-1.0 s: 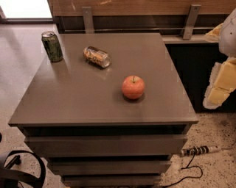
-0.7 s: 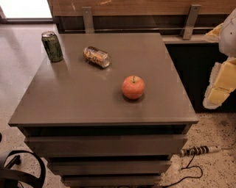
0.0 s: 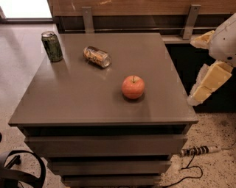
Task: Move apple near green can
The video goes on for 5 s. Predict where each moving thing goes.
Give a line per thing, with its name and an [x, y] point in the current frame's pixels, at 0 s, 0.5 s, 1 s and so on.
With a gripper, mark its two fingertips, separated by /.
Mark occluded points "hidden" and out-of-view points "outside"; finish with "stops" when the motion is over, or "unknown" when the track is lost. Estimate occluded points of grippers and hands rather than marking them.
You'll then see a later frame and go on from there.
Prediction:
red apple: [133, 87] [133, 87] [133, 87] [133, 87] [133, 87] [133, 87] [132, 86] [132, 84] [131, 83] [130, 83] [124, 78]
robot gripper: [190, 102]/[191, 43] [165, 101]/[167, 49] [145, 101]/[150, 55] [139, 102]/[146, 59] [134, 102]/[142, 61] [130, 101]/[137, 62] [128, 99]/[134, 65] [127, 96]/[132, 69] [125, 93]/[130, 73] [125, 94]/[129, 73] [118, 89]/[123, 68]

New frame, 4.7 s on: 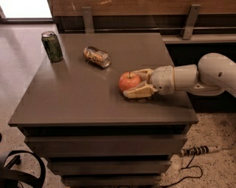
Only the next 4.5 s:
red apple: [130, 83] [120, 76] [105, 71] [86, 69] [68, 68] [66, 65] [63, 63] [62, 61] stops
robot gripper: [125, 94]/[129, 73] [115, 86]/[120, 66] [98, 82]/[104, 62] [79, 79]/[86, 60] [60, 78]/[69, 59] [58, 74]/[66, 57] [55, 70]/[64, 54] [54, 67]/[63, 53] stops

